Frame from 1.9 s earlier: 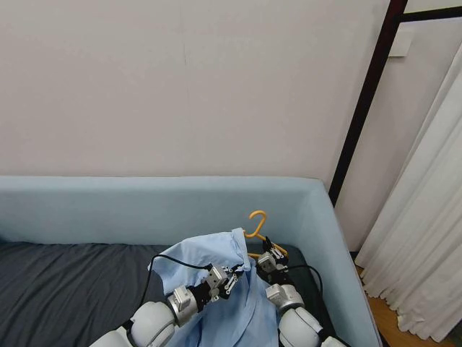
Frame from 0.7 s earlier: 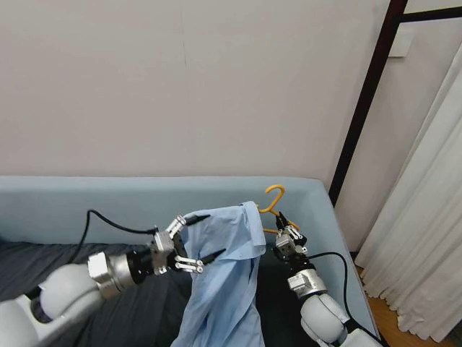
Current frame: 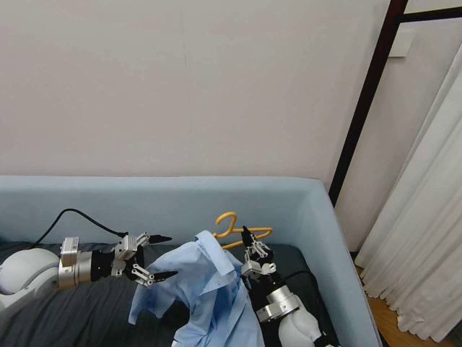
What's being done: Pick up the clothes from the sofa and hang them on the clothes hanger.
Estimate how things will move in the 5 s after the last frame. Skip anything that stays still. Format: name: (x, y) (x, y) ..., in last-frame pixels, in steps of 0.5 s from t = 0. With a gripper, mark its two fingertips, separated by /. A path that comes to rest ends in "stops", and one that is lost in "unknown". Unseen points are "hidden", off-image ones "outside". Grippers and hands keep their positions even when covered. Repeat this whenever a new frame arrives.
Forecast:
light blue shirt: (206, 298) (193, 307) (188, 312) (180, 314) (179, 314) (181, 316) (182, 318) (182, 315) (187, 315) (196, 314) (202, 317)
orange plastic hanger: (225, 239) (214, 252) (209, 257) (199, 265) (186, 265) (182, 274) (178, 280) (175, 273) (178, 274) (181, 278) (187, 270)
robot's left gripper: (170, 238)/(176, 270) (176, 256)/(182, 282) (179, 269)/(181, 279) (167, 272)/(168, 274) (156, 274)/(156, 276) (151, 282)/(151, 284) (147, 285)/(147, 287) (145, 279)/(146, 281) (149, 281)/(149, 283) (152, 286)/(153, 288) (160, 280)/(161, 282)
robot's right gripper: (246, 227)/(245, 228) (229, 243)/(228, 243) (228, 245)/(227, 245) (220, 257)/(218, 260) (223, 270)/(208, 286) (245, 302)/(223, 299) (238, 305)/(218, 300) (239, 305)/(230, 305) (243, 287)/(243, 287) (268, 257)/(268, 257) (280, 312)/(280, 312)

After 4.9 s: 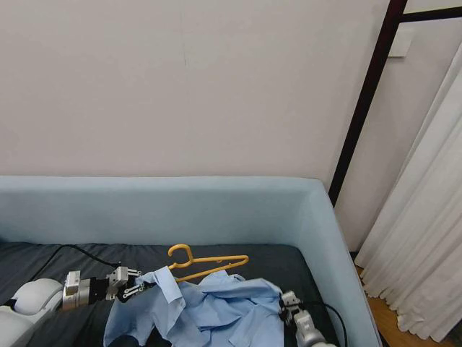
light blue shirt: (201, 317) (201, 320) (195, 320) (191, 319) (189, 318) (186, 318) (182, 317) stops
orange plastic hanger: (187, 267) (191, 284) (186, 288) (180, 281) (176, 274) (176, 272) (179, 271) (176, 270) stops
robot's left gripper: (160, 277)/(160, 279) (164, 293)/(164, 295) (157, 295)/(157, 297) (151, 289)/(152, 290) (148, 282)/(149, 284) (149, 283)/(150, 285) (153, 280)/(153, 281) (149, 279)/(149, 280) stops
robot's right gripper: (281, 293)/(281, 293) outside (237, 307)/(231, 323) outside (268, 333)/outside (230, 301)/(212, 306) (226, 312)/(208, 315) (217, 315)/(200, 319) (208, 310)/(193, 313) (207, 307)/(193, 311) (203, 307)/(195, 309)

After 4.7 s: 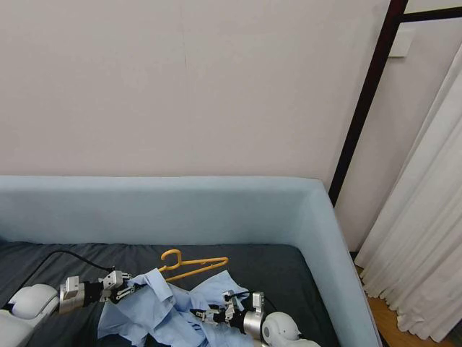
light blue shirt: (179, 317) (180, 317) (181, 317) (181, 317) (182, 317) (182, 317) (186, 314) (190, 308) (193, 298) (196, 288) (203, 282)
orange plastic hanger: (174, 270) (174, 269) (174, 269) (175, 269) (175, 270) (175, 270) (178, 271) (182, 268) (185, 258) (188, 248) (195, 237)
robot's left gripper: (148, 279)/(149, 281) (147, 278)/(148, 280) (148, 278)/(149, 280) (150, 279)/(150, 281) (149, 279)/(149, 281) (149, 279)/(149, 281) (151, 273)/(151, 275) (152, 282)/(152, 284) (149, 282)/(149, 284) (154, 262)/(154, 264) (175, 240)/(176, 242)
robot's right gripper: (206, 306)/(194, 310) (200, 308)/(195, 310) (203, 307)/(203, 307) (206, 304)/(206, 304) (209, 303)/(205, 305) (208, 303)/(208, 303) (228, 284)/(228, 284) (246, 259)/(246, 259) (234, 234)/(234, 234) (217, 220)/(217, 221) (213, 245)/(213, 245)

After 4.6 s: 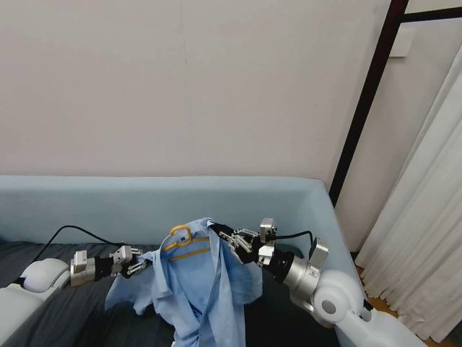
light blue shirt: (196, 286) (205, 281) (213, 276) (214, 273) (214, 269) (216, 266) (219, 265) (220, 265) (224, 262) (229, 261) (231, 262)
orange plastic hanger: (189, 246) (196, 235) (204, 223) (203, 219) (203, 215) (203, 211) stops
robot's left gripper: (160, 255)/(160, 257) (176, 239)/(177, 241) (176, 233)/(177, 235) (174, 231)/(175, 233) (176, 224)/(176, 225) (173, 222)/(173, 224) (177, 218)/(178, 219) (177, 218)/(177, 220) (180, 222)/(180, 223) (185, 223)/(185, 224) (182, 226)/(182, 227)
robot's right gripper: (212, 225)/(212, 225) (213, 248)/(213, 248) (228, 257)/(222, 272) (269, 215)/(247, 225) (275, 212)/(253, 225) (293, 208)/(269, 219) (290, 213)/(268, 226) (281, 216)/(271, 222) (278, 201)/(278, 201) (278, 199)/(278, 199) (295, 192)/(295, 192)

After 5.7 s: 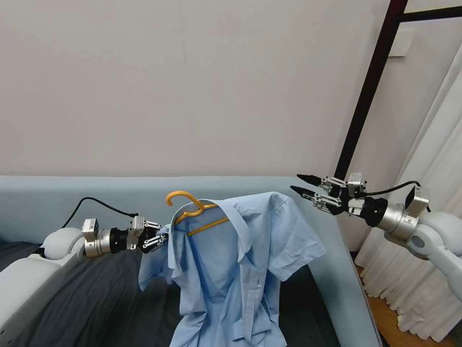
light blue shirt: (232, 267) (233, 275) (234, 279) (236, 280) (238, 280) (239, 279) (240, 278) (255, 264) (288, 233) (321, 202) (379, 175)
orange plastic hanger: (206, 215) (210, 226) (215, 233) (219, 233) (223, 233) (225, 233) (228, 230) (250, 210) (290, 169) (331, 127) (414, 82)
robot's left gripper: (182, 231)/(182, 232) (185, 235)/(185, 235) (191, 246)/(191, 246) (198, 245)/(198, 245) (200, 244)/(200, 245) (201, 243)/(201, 244) (200, 235)/(200, 245) (164, 199)/(169, 221) (156, 217)/(164, 240) (169, 223)/(178, 247) (177, 221)/(184, 246)
robot's right gripper: (301, 176)/(295, 186) (277, 199)/(273, 230) (253, 200)/(249, 231) (263, 215)/(265, 240) (267, 228)/(268, 236) (269, 233)/(269, 235) (271, 229)/(271, 231) (280, 226)/(280, 227) (296, 205)/(294, 206) (341, 165)/(338, 165) (448, 103)/(445, 103)

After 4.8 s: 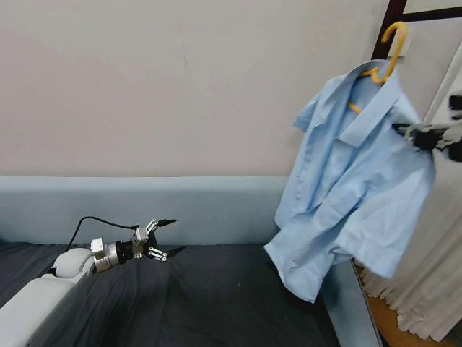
light blue shirt: (354, 177) (411, 173) (438, 171) (422, 142) (378, 132) (384, 133) (411, 148) (412, 149) (412, 145) stops
orange plastic hanger: (373, 96) (456, 67) (461, 60) (447, 49) (393, 43) (406, 46) (449, 52) (437, 58) (439, 54) (442, 56) (444, 59)
robot's left gripper: (175, 222)/(183, 246) (179, 220)/(186, 245) (188, 223)/(196, 248) (190, 224)/(197, 249) (182, 225)/(190, 249) (186, 224)/(194, 248) stops
robot's right gripper: (399, 126)/(396, 126) outside outside outside (414, 60)/(411, 61) (427, 68)/(423, 69) outside (458, 69)/(455, 70) outside/(460, 65) outside/(459, 67) outside

